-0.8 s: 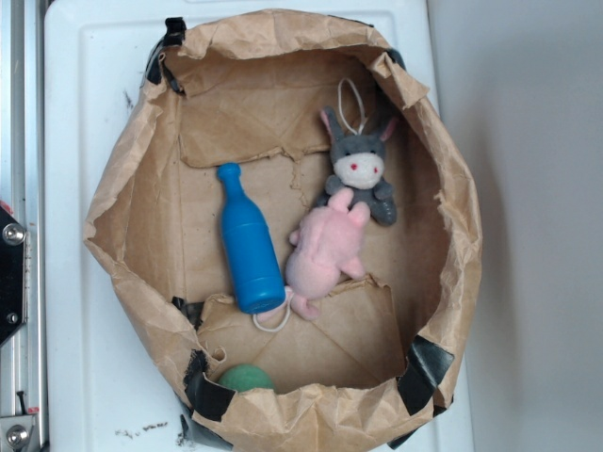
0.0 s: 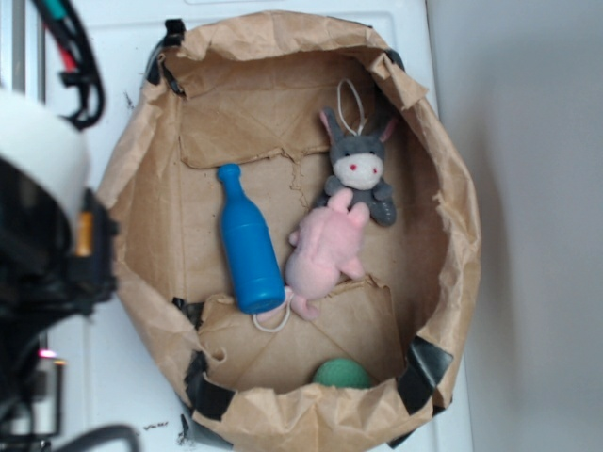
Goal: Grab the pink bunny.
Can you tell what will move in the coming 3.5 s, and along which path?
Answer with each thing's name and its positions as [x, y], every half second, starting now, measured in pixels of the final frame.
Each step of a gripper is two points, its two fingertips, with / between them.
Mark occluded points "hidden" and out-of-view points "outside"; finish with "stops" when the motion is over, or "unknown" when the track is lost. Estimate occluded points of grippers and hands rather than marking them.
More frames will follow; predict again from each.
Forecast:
pink plush bunny: [325, 252] [325, 252] [325, 252] [325, 252] [325, 252] [328, 254] [324, 260] [346, 265]
black robot gripper: [85, 217]/[85, 292] [258, 197]/[258, 280] [300, 193]/[300, 278] [296, 200]/[302, 282] [295, 208]/[327, 282] [300, 224]/[349, 281] [299, 238]/[340, 281] [322, 243]/[360, 285]

